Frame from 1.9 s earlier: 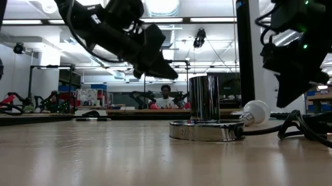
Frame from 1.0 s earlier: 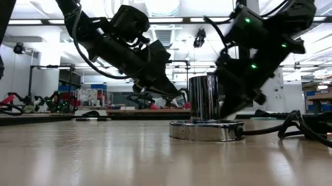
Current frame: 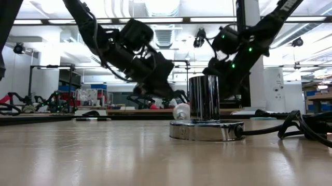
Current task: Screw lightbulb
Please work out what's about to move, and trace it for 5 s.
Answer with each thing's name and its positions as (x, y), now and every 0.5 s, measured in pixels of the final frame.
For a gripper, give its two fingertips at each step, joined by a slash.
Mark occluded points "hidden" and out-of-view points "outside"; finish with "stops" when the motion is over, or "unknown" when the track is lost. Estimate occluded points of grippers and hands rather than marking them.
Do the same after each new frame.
white light bulb: (182, 113) (169, 113) (168, 113) (176, 113) (184, 112) (189, 99) (198, 42) hidden hidden hidden hidden
robot's left gripper: (173, 98)/(177, 97) (161, 113)/(165, 112) (153, 119)/(157, 118) (163, 109)/(169, 109) (174, 128)/(179, 130) (175, 123)/(177, 124) (192, 61)/(194, 59) outside outside outside outside
robot's right gripper: (211, 105)/(211, 105) (183, 117)/(183, 117) (183, 117)/(183, 117) (190, 112)/(190, 112) (191, 114)/(191, 114) (200, 93)/(200, 93) (217, 39)/(217, 39) outside outside outside outside

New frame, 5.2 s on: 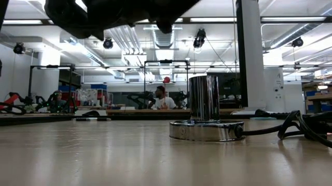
white light bulb: hidden hidden (233, 0) (226, 8) (214, 22) (202, 36) (200, 46) (199, 53) (199, 53) (201, 53) (202, 52)
robot's left gripper: outside (204, 6)/outside outside outside (153, 4)/(153, 4) (160, 28)/(160, 28) (170, 29)/(170, 29) (169, 46)/(169, 46) (178, 42)/(178, 42) (180, 45)/(180, 45) (180, 45)/(180, 45)
robot's right gripper: outside outside outside/(230, 1) (224, 10)/(219, 23) (200, 50)/(199, 58) (195, 48)/(195, 55) (197, 64)/(196, 70) (197, 68)/(196, 74) (197, 68)/(196, 74) (199, 65)/(197, 74) (199, 63)/(197, 74)

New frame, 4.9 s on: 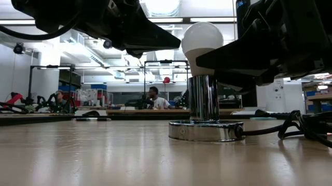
robot's left gripper: (180, 45)/(180, 45) (180, 45)/(180, 45) (180, 45)/(180, 45) (179, 46)/(179, 46) (175, 48)/(175, 48) (169, 47)/(169, 47) (169, 47)/(169, 47) (166, 51)/(166, 51) (173, 17)/(173, 17) (171, 32)/(171, 32) (172, 33)/(172, 33)
robot's right gripper: (199, 63)/(197, 74) (202, 66)/(199, 74) (210, 61)/(206, 70) (214, 56)/(208, 65) (224, 59)/(218, 68) (235, 63)/(228, 72) (238, 71)/(232, 78) (244, 81)/(238, 87) (239, 55)/(233, 63) (231, 55)/(231, 55) (237, 64)/(237, 64)

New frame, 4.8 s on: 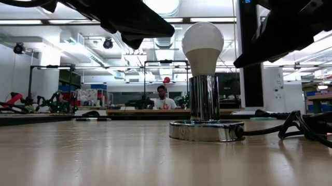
robot's left gripper: (172, 33)/(172, 33) (173, 33)/(173, 33) (180, 37)/(180, 37) (184, 49)/(184, 49) (172, 63)/(172, 63) (184, 38)/(184, 38) (185, 51)/(185, 51) (177, 59)/(177, 59) (187, 44)/(187, 44) (185, 50)/(185, 50) (184, 47)/(184, 47)
robot's right gripper: (237, 64)/(237, 64) (232, 56)/(232, 56) (224, 45)/(224, 45) (224, 45)/(224, 45) (226, 47)/(226, 47) (226, 46)/(226, 46) (226, 41)/(226, 41) (236, 61)/(236, 61) (225, 45)/(225, 45) (229, 45)/(229, 45) (229, 54)/(229, 54)

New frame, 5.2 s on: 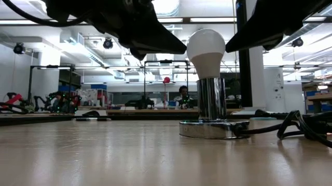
white light bulb: (207, 57) (206, 58) (205, 58) (205, 59) (205, 59) (204, 58) stops
chrome lamp base with socket and black cord: (213, 112) (210, 112) (210, 112) (209, 112) (208, 112) (206, 112) stops
robot's left gripper: (186, 51)/(186, 51) (184, 57)/(184, 57) (185, 44)/(185, 44) (185, 52)/(185, 52) (184, 43)/(184, 43) (183, 50)/(183, 50) (179, 49)/(179, 49) (180, 53)/(180, 53) (181, 48)/(181, 48) (178, 56)/(178, 56) (187, 48)/(187, 48)
robot's right gripper: (226, 48)/(226, 49) (232, 49)/(232, 49) (226, 46)/(226, 46) (228, 43)/(228, 43) (225, 54)/(225, 54) (225, 47)/(225, 47) (227, 56)/(227, 56) (225, 48)/(225, 48) (223, 54)/(223, 54) (225, 51)/(225, 51) (218, 53)/(218, 53)

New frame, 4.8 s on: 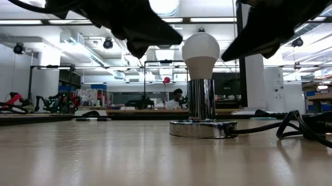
white light bulb: (201, 59) (203, 60) (206, 61) (206, 61) (206, 60) (207, 59) (207, 58) (205, 61) stops
chrome lamp base with socket and black cord: (202, 112) (206, 112) (209, 112) (206, 111) (209, 112) (213, 111) (214, 110) (209, 112) stops
robot's left gripper: (178, 48)/(178, 48) (187, 53)/(187, 53) (182, 61)/(182, 61) (189, 51)/(189, 51) (182, 64)/(182, 64) (190, 45)/(190, 45) (188, 54)/(188, 54) (184, 53)/(184, 53) (190, 50)/(190, 50) (187, 57)/(187, 57) (186, 55)/(186, 55)
robot's right gripper: (225, 58)/(225, 58) (220, 53)/(220, 53) (228, 57)/(228, 57) (222, 61)/(222, 61) (231, 62)/(231, 62) (220, 55)/(220, 55) (225, 48)/(225, 48) (234, 68)/(234, 68) (224, 52)/(224, 52) (230, 60)/(230, 60) (228, 64)/(228, 64)

